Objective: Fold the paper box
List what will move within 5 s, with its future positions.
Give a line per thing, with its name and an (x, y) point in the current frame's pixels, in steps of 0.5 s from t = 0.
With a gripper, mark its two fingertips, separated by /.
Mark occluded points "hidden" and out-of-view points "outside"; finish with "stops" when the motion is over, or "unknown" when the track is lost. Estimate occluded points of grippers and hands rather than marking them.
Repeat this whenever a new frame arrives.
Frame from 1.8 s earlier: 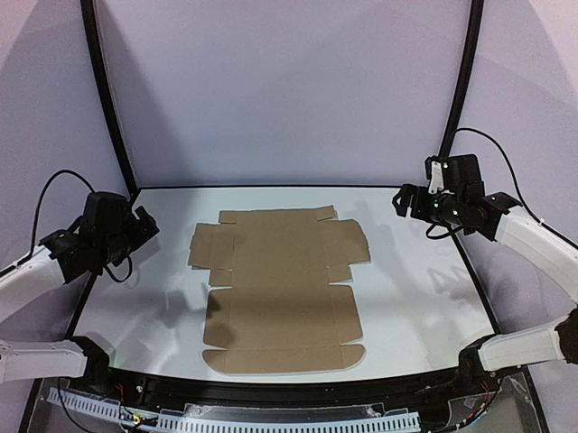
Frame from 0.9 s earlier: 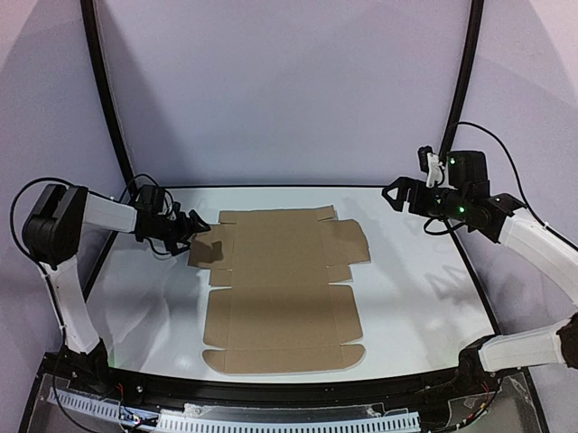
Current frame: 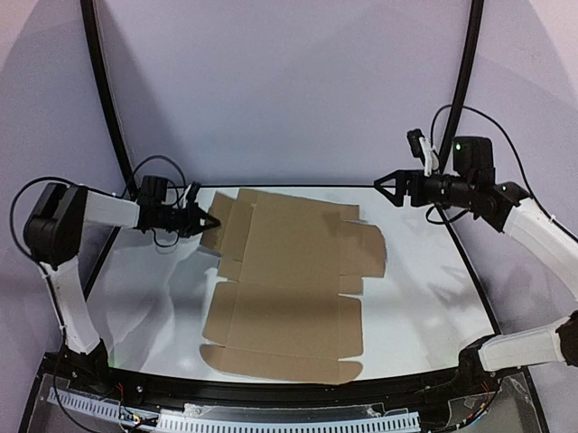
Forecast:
brown cardboard box blank: (291, 283) (296, 276) (300, 271) (300, 272) (325, 262) (326, 269) (318, 274) stops
left gripper: (220, 222)/(219, 225) (226, 208)/(225, 211) (231, 198)/(230, 201) (230, 200)/(229, 204) (226, 187)/(225, 190) (216, 167)/(215, 171) (238, 181)/(238, 184) (259, 166)/(258, 170) (282, 182)/(281, 186) (294, 185)/(293, 188) (297, 180)/(296, 183)
right gripper: (374, 182)/(374, 186) (355, 182)/(355, 172) (339, 184)/(339, 164) (331, 189)/(336, 173) (341, 180)/(344, 175) (336, 209)/(339, 205) (323, 229)/(326, 226) (320, 233)/(323, 229) (320, 231)/(323, 228) (320, 229)/(323, 225) (321, 224)/(323, 220)

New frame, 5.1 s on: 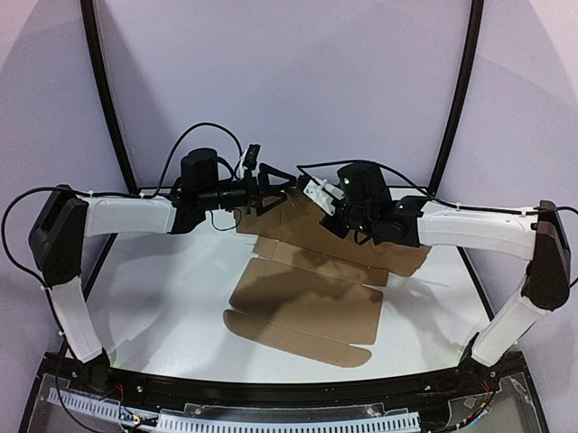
brown cardboard box blank: (318, 271) (316, 250) (309, 239) (297, 243) (292, 244) (291, 245) (294, 256) (301, 270) (304, 269) stops
left gripper: (297, 179)/(296, 182) (259, 197)/(258, 200) (239, 205)/(238, 208) (244, 198)/(243, 201) (244, 196)/(243, 199) (242, 196)/(241, 199) (252, 212)/(250, 216) (275, 253)/(273, 257) (267, 242)/(261, 255) (258, 226)/(247, 250) (207, 202)/(202, 235)
right gripper: (321, 223)/(323, 219) (337, 200)/(340, 197) (349, 186)/(351, 183) (353, 187)/(355, 184) (352, 187)/(353, 184) (349, 186)/(350, 183) (351, 189)/(352, 187) (351, 200)/(353, 198) (341, 198)/(343, 194) (331, 194)/(333, 190) (319, 194)/(322, 190)

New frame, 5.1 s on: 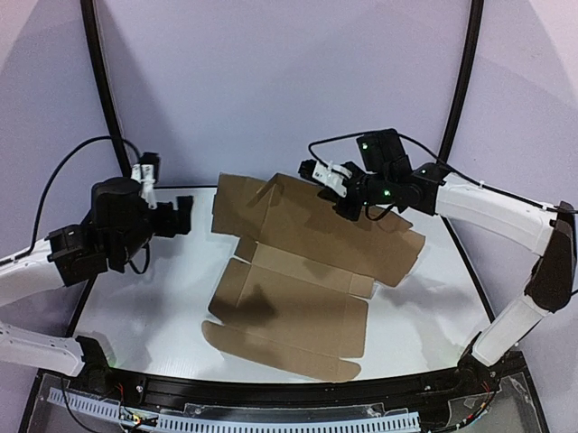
brown cardboard box blank: (308, 272) (310, 306) (298, 249) (298, 246) (303, 250) (301, 264) (304, 264) (305, 264) (308, 259) (311, 252) (311, 250)
left gripper: (192, 198)/(190, 231) (180, 221)/(187, 248) (212, 236)/(208, 253) (268, 260)/(267, 266) (277, 274)/(276, 278) (279, 274)/(278, 278) (267, 274)/(266, 278) (250, 250)/(249, 254) (243, 225)/(242, 230) (243, 206)/(242, 212) (256, 204)/(255, 208)
right gripper: (318, 195)/(321, 191) (313, 250)/(315, 246) (304, 209)/(307, 205) (301, 207)/(304, 202) (301, 193)/(304, 189) (291, 223)/(294, 219) (292, 214)/(295, 210) (294, 212)/(297, 207) (299, 206)/(301, 202) (304, 196)/(305, 192) (304, 196)/(306, 193)

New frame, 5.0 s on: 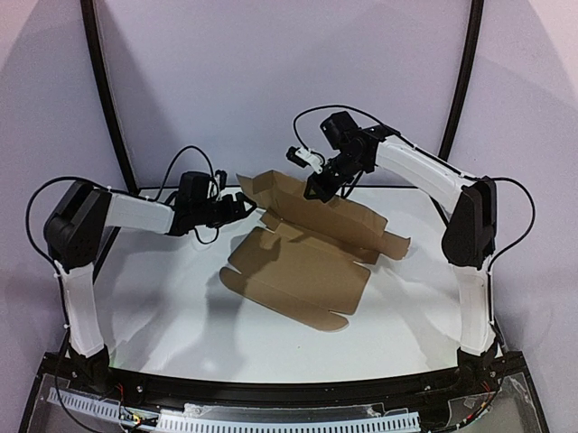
brown cardboard box blank: (311, 250) (311, 248) (311, 246) (311, 247) (312, 248) (321, 249) (321, 256) (315, 256) (315, 256) (316, 257) (324, 256)
left gripper: (256, 204)/(255, 207) (266, 211)/(265, 215) (280, 213)/(279, 217) (273, 215)/(273, 218) (271, 217)/(270, 221) (272, 228)/(271, 233) (273, 238)/(273, 243) (266, 237)/(266, 243) (206, 189)/(210, 199) (228, 194)/(230, 199) (244, 207)/(245, 219)
right gripper: (304, 197)/(306, 193) (305, 193)/(307, 189) (308, 190)/(310, 186) (307, 191)/(309, 188) (309, 192)/(310, 188) (317, 187)/(319, 184) (323, 209)/(325, 204) (320, 217)/(322, 213) stops

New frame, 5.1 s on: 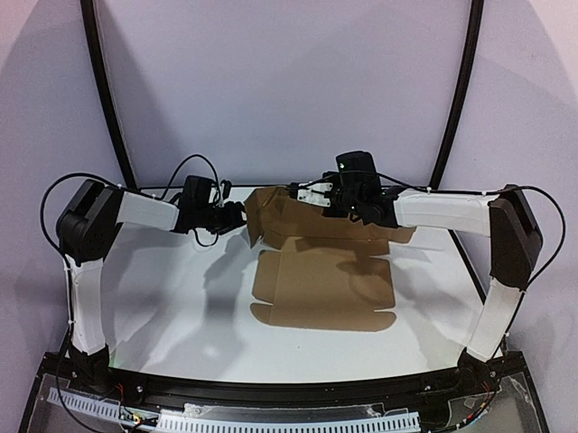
brown cardboard box blank: (325, 256) (324, 263) (326, 264) (323, 267) (325, 271) (327, 273) (327, 274) (327, 273) (324, 269) (322, 265) (322, 255)
left gripper: (246, 208)/(247, 222) (276, 222)/(275, 226) (285, 230)/(284, 232) (286, 238)/(285, 241) (283, 244)/(282, 246) (288, 246)/(287, 249) (290, 244)/(289, 247) (291, 242)/(290, 246) (290, 237)/(287, 242) (288, 232)/(285, 238) (291, 225)/(288, 231)

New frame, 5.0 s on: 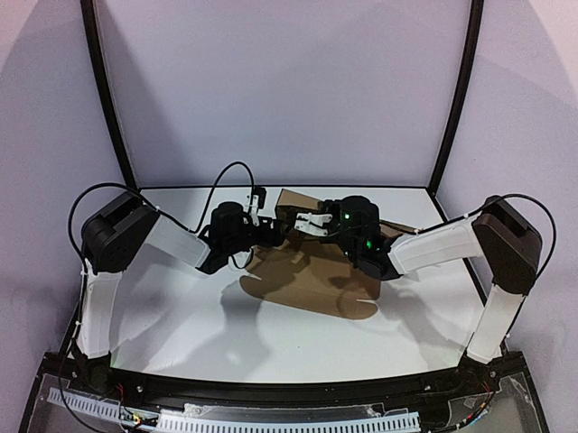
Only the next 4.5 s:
brown cardboard box blank: (322, 255) (318, 250) (322, 245) (327, 242) (325, 234) (331, 238) (318, 280) (309, 290) (303, 295) (302, 296)
left gripper: (291, 225)/(288, 231) (289, 215)/(286, 222) (294, 202)/(292, 207) (298, 198)/(297, 202) (294, 195)/(294, 198) (293, 198)/(292, 201) (278, 212)/(276, 219) (273, 227)/(271, 233) (268, 239)/(267, 245) (264, 247)/(263, 254)
right gripper: (319, 206)/(322, 202) (319, 200)/(322, 197) (321, 209)/(322, 205) (324, 206)/(326, 201) (323, 205)/(325, 200) (325, 198)/(327, 194) (317, 217)/(320, 213) (308, 238)/(311, 234) (300, 248)/(303, 243) (295, 232)/(298, 228)

